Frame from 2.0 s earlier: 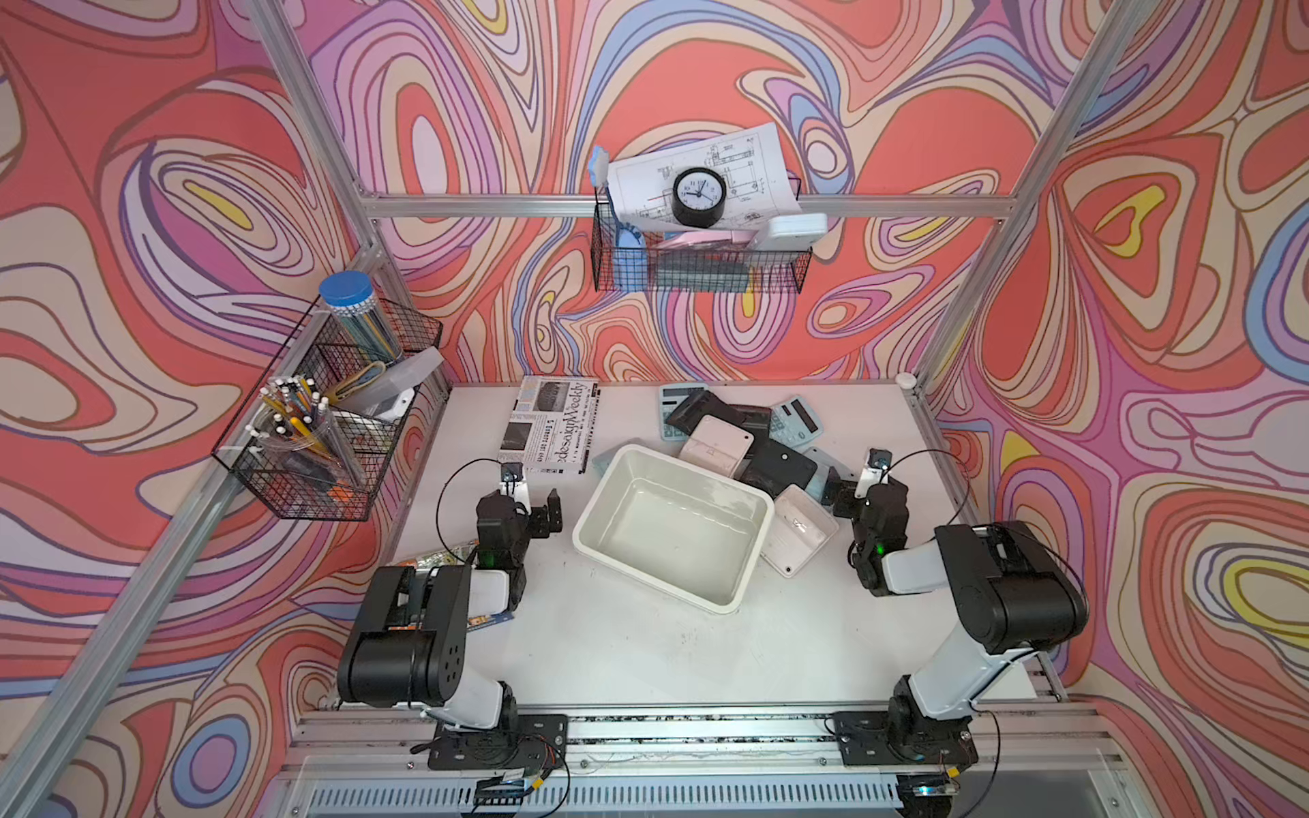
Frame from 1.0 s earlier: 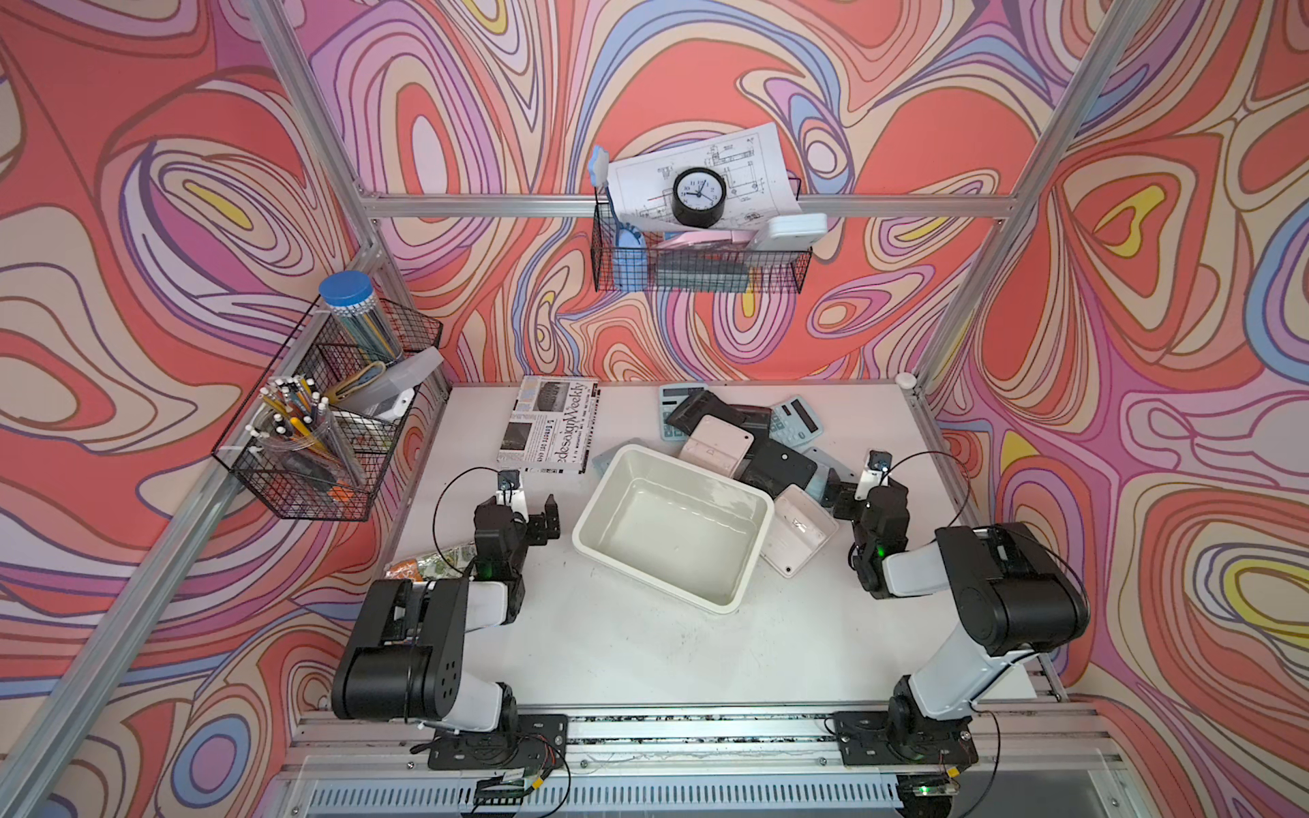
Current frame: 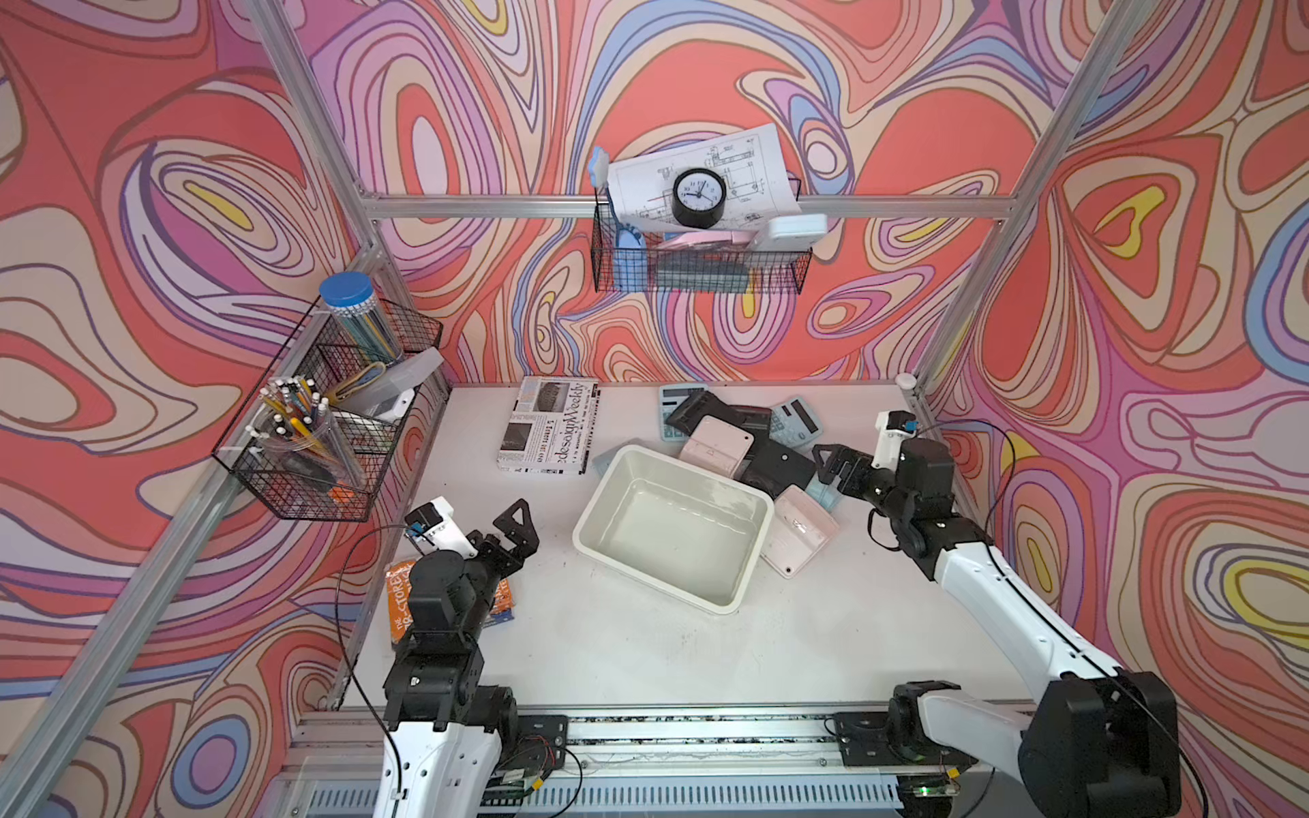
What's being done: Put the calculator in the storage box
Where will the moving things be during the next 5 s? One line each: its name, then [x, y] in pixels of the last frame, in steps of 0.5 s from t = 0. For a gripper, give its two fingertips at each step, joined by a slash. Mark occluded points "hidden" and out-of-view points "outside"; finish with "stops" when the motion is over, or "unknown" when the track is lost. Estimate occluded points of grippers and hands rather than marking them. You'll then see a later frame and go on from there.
white storage box: [673, 528] [673, 528] [659, 533] [642, 548] [614, 562] [612, 564] [612, 564] [614, 563] stops
pink calculator: [794, 530] [794, 530] [791, 530] [785, 530] [785, 530] [785, 530] [785, 530] [785, 530] [785, 529] [780, 524] [775, 508]
left gripper: [497, 517]/[524, 501] [523, 533]/[556, 532] [541, 541]/[576, 549] [546, 540]/[583, 552] [534, 524]/[565, 536] [528, 528]/[556, 544] [554, 527]/[580, 547] [580, 524]/[602, 547] [579, 519]/[600, 541] [563, 517]/[582, 537] [565, 512]/[591, 532]
right gripper: [816, 446]/[822, 479] [787, 456]/[798, 482] [728, 492]/[753, 511] [697, 532]/[728, 546] [661, 548]/[687, 560] [720, 513]/[740, 544] [787, 517]/[802, 543] [784, 527]/[805, 550] [777, 535]/[803, 558] [777, 535]/[799, 555] [776, 519]/[795, 539]

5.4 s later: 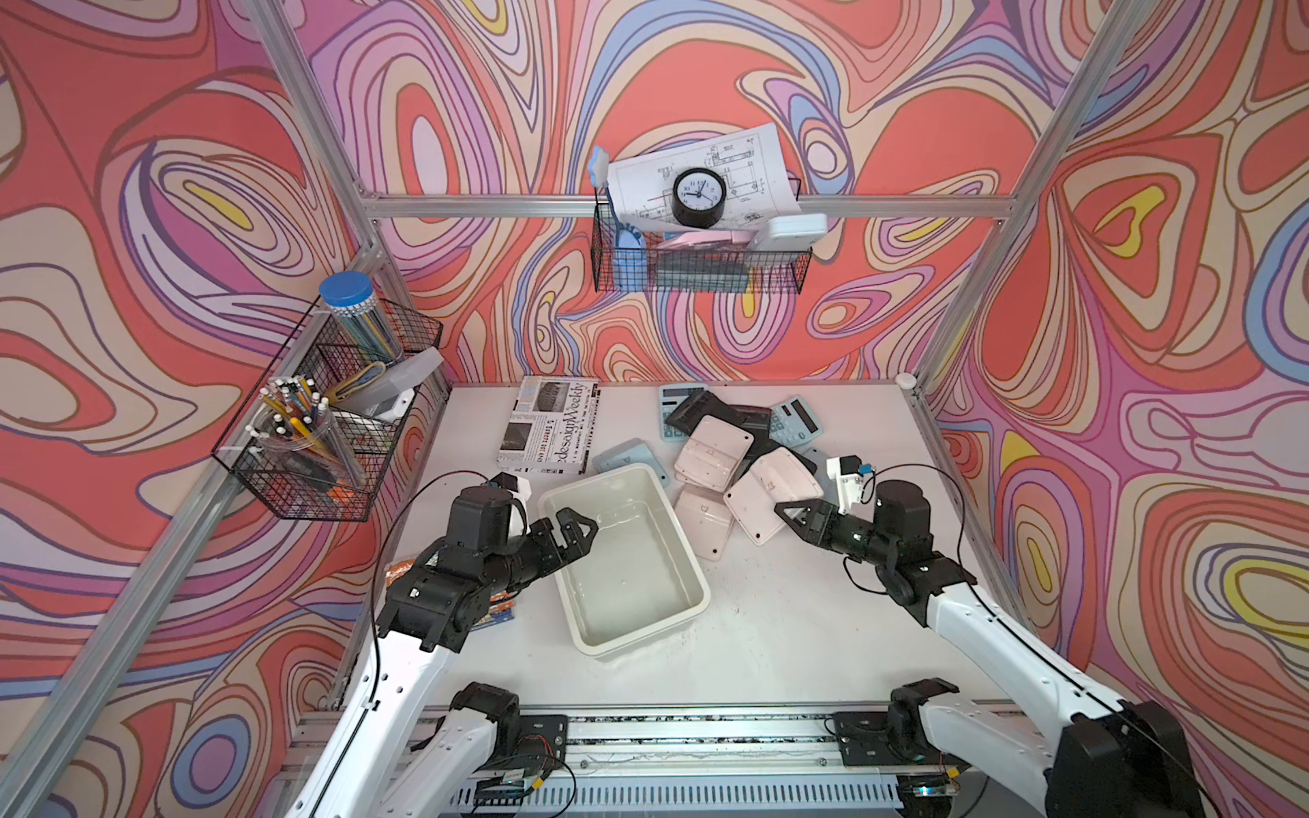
pink calculator: [771, 495] [728, 501] [684, 507] [649, 507] [642, 508] [638, 518] [630, 542] [621, 565] stops
left gripper: [567, 509]/[597, 528] [586, 503]/[591, 539] [606, 497]/[585, 550] [615, 489]/[586, 549] [610, 493]/[591, 539] [600, 501]/[597, 519] [591, 499]/[588, 517] [582, 497]/[578, 516] [558, 507]/[569, 531] stops
right gripper: [775, 507]/[792, 526] [734, 512]/[749, 528] [693, 517]/[706, 531] [668, 524]/[681, 535] [657, 524]/[670, 533] [647, 530]/[660, 528] [642, 539]/[657, 533] [637, 549]/[655, 537] [641, 537]/[663, 534] [642, 520]/[665, 536] [620, 526]/[638, 539]

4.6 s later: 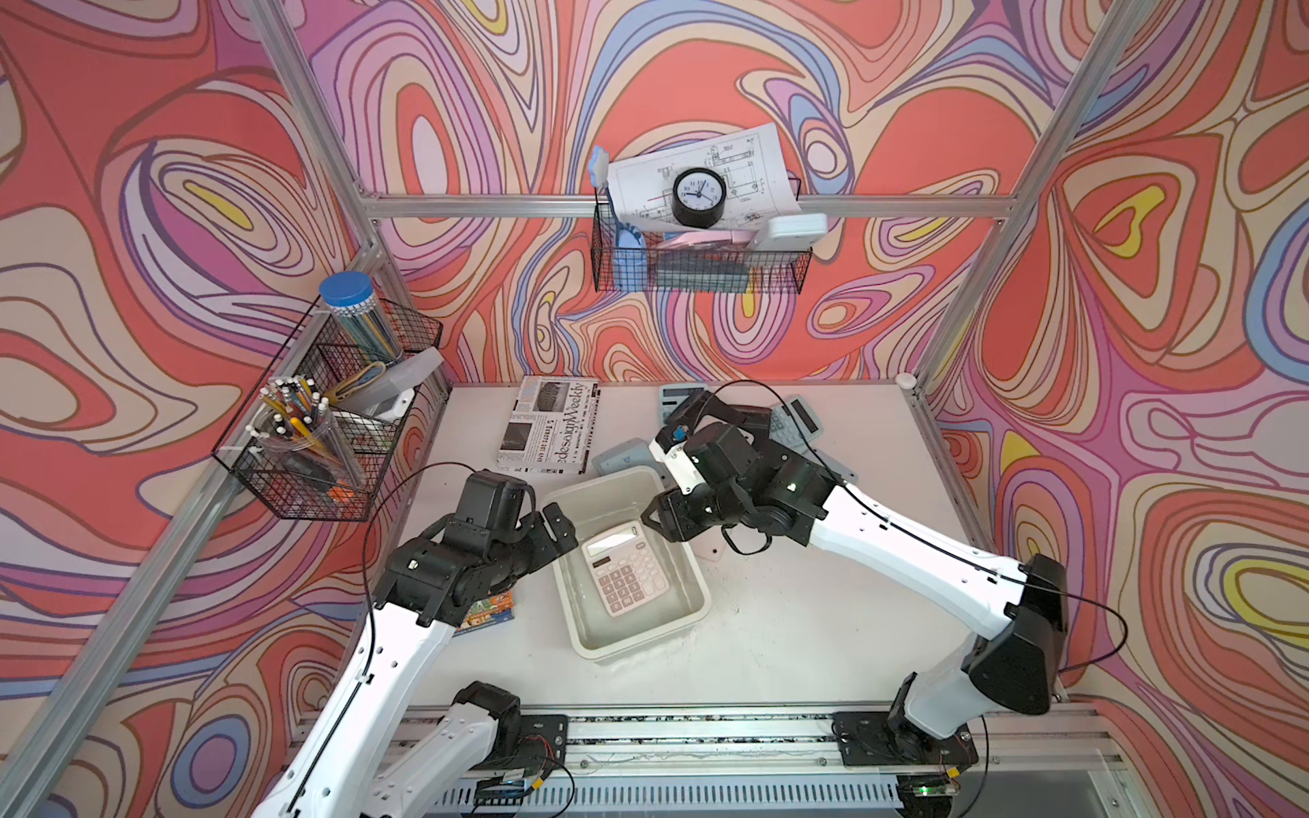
left gripper: [556, 505]/[575, 540] [555, 497]/[573, 527] [554, 500]/[569, 528] [554, 506]/[565, 535] [554, 510]/[562, 538] [553, 513]/[554, 536] [557, 512]/[555, 534] [549, 498]/[555, 523] [522, 493]/[541, 527] [520, 502]/[540, 541] [520, 507]/[542, 548]
right gripper: [642, 517]/[665, 536] [616, 527]/[634, 539] [602, 531]/[619, 541] [592, 533]/[610, 543] [592, 541]/[609, 553] [603, 550]/[622, 564] [607, 543]/[629, 557] [609, 535]/[633, 550] [602, 543]/[627, 556] stops

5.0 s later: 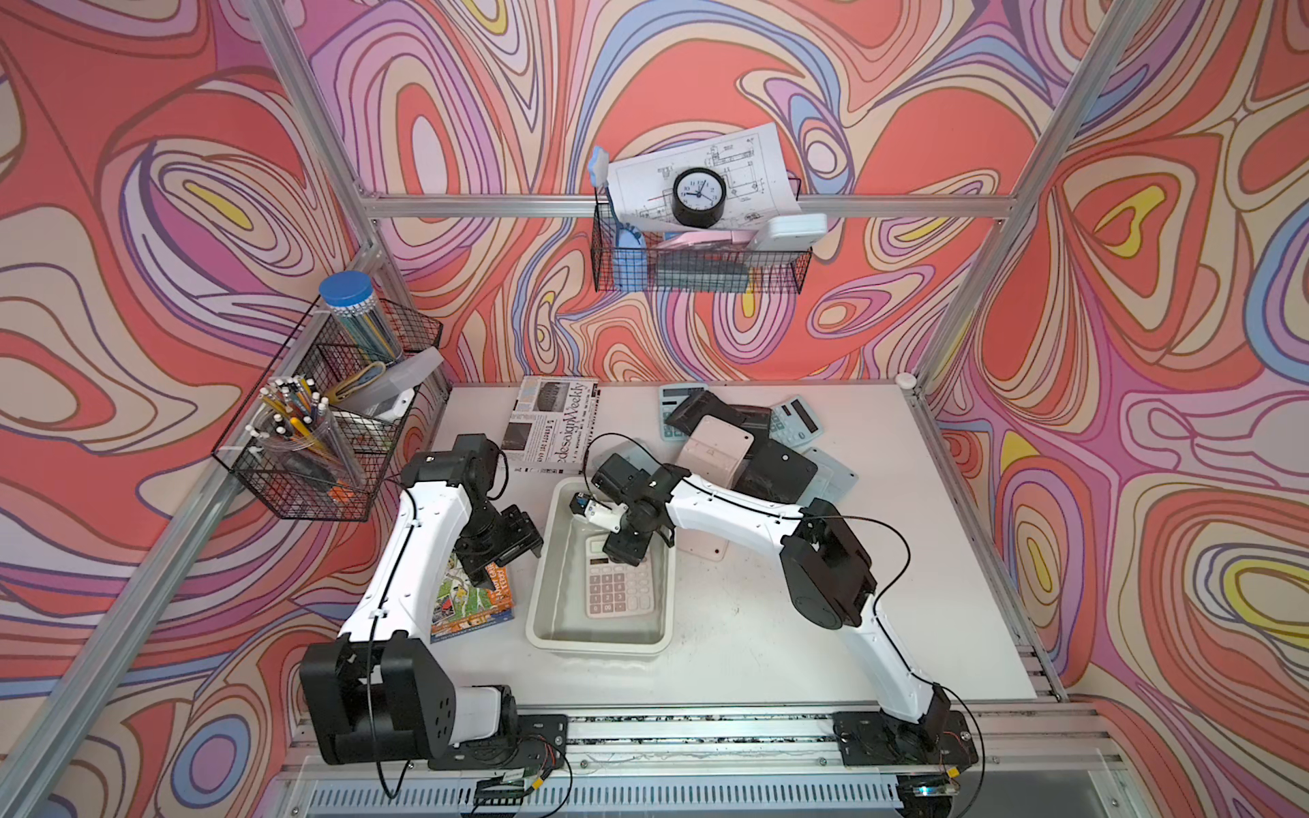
pink calculator: [618, 577] [605, 591] [608, 591] [608, 595] [608, 595] [626, 554] [638, 538] [638, 538] [628, 554] [612, 551] [614, 552]
left gripper: [520, 507]/[542, 548] [520, 507]/[542, 548] [522, 509]/[544, 550] [522, 509]/[544, 550] [522, 509]/[544, 550] [522, 509]/[544, 550] [524, 517]/[548, 556] [573, 564]/[542, 613] [569, 564]/[536, 616] stops
right gripper: [605, 552]/[628, 564] [609, 554]/[632, 566] [605, 550]/[628, 564] [612, 562]/[628, 573] [616, 558]/[630, 571] [626, 528]/[640, 540] [642, 515]/[654, 519] [644, 517]/[659, 521] [630, 538]/[646, 542] [611, 535]/[636, 538] [609, 515]/[641, 519]

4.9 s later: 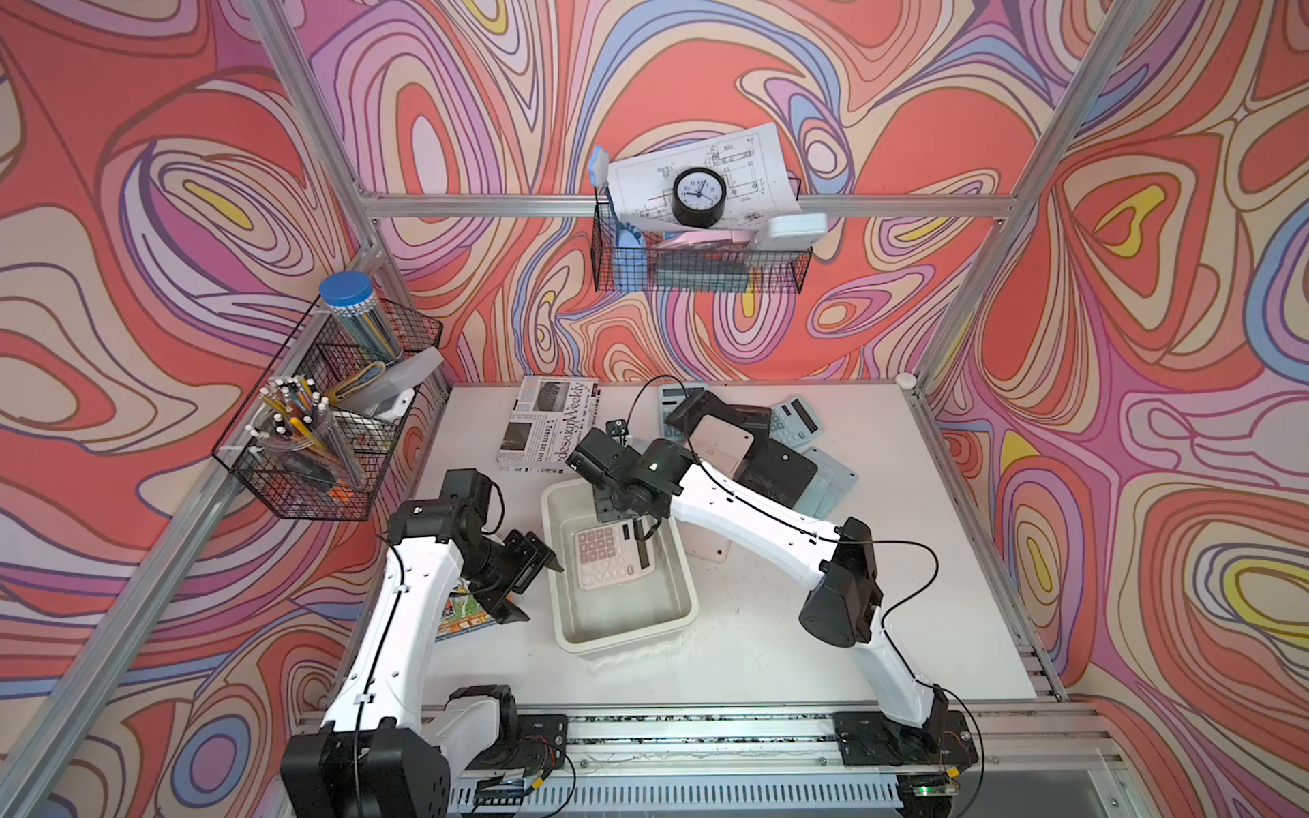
pink calculator: [706, 524] [706, 524] [706, 524] [706, 524] [704, 523] [695, 520] [686, 519] [690, 521] [707, 497] [731, 472] hidden
left gripper: [560, 566]/[528, 618] [562, 542]/[524, 603] [569, 519]/[526, 579] [569, 515]/[526, 571] [568, 514]/[525, 569] [567, 518]/[523, 572] [567, 518]/[520, 571] [561, 492]/[516, 547] [602, 466]/[546, 508] [688, 445]/[676, 490] [760, 465]/[748, 502]
right gripper: [601, 517]/[636, 524] [638, 503]/[663, 501] [708, 487]/[732, 493] [721, 496]/[755, 519] [717, 507]/[747, 533] [703, 497]/[729, 522] [695, 495]/[717, 516] [703, 497]/[721, 513] [719, 470]/[735, 481] [749, 436]/[765, 446] [764, 430]/[777, 444]

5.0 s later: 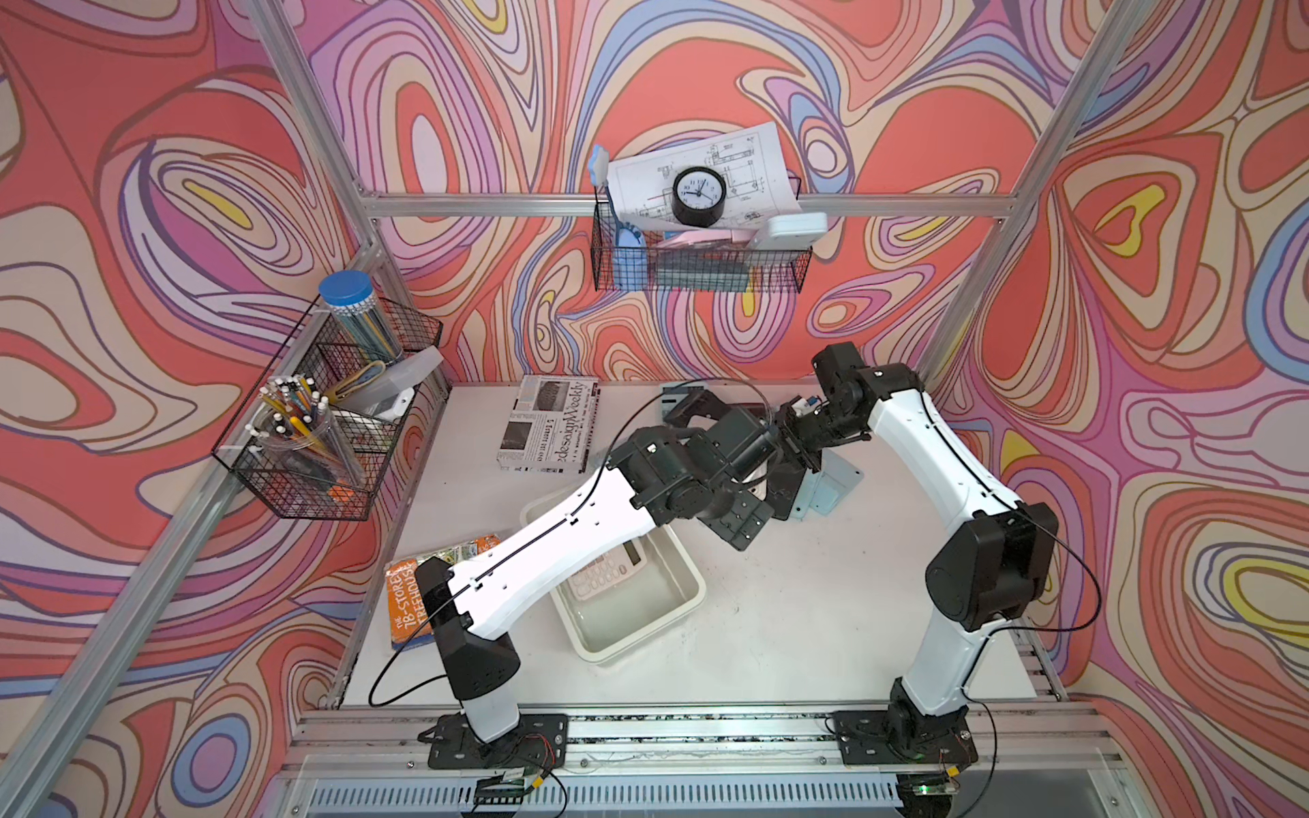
pink calculator: hidden hidden hidden hidden hidden hidden [646, 450] [655, 456] [666, 459] stops
left gripper: [765, 466]/[753, 503] [781, 454]/[769, 491] [781, 454]/[773, 485] [783, 457]/[776, 478] [780, 450]/[773, 466] [743, 439]/[736, 453] [664, 443]/[659, 457] [641, 459]/[634, 472] [651, 467]/[640, 481] stops
right gripper: [765, 429]/[777, 444] [765, 434]/[777, 448] [754, 434]/[770, 450] [739, 440]/[769, 452] [736, 435]/[769, 452] [740, 415]/[769, 446] [746, 404]/[777, 443] [741, 413]/[765, 448] [722, 431]/[741, 459] [705, 441]/[729, 462] [697, 446]/[720, 462]

